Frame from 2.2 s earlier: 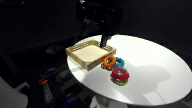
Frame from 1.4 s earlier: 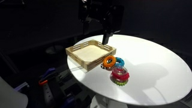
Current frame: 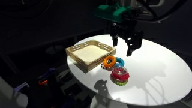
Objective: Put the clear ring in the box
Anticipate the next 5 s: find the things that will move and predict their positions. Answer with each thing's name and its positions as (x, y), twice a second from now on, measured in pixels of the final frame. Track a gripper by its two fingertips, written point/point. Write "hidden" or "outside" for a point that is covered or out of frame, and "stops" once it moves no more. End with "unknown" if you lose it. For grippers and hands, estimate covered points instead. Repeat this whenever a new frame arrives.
clear ring: (119, 71) (119, 71) (119, 71) (119, 71) (119, 71) (120, 71) (121, 71) (122, 68) (121, 64) (119, 59) (116, 54)
gripper: (128, 56)/(115, 47) (130, 62)/(117, 52) (128, 65)/(117, 55) (127, 75)/(117, 63) (129, 82)/(119, 70) (129, 83)/(121, 73) (126, 79)/(123, 75) (127, 76)/(125, 73) (127, 74)/(124, 71) (123, 67)/(120, 64) (118, 58)/(115, 55)

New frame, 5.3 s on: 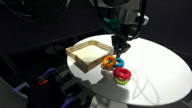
clear ring: (114, 51) (112, 50) (104, 46) (96, 43) (93, 46) (92, 52) (93, 55) stops
gripper: (118, 58)/(115, 55) (116, 57)/(114, 55) (108, 51)/(106, 49) (101, 48)/(98, 46) (97, 50)/(95, 49) (96, 56)/(94, 54) (96, 58)/(93, 56) (99, 58)/(92, 53) (99, 54)/(92, 49) (100, 48)/(92, 43) (104, 39)/(95, 34)

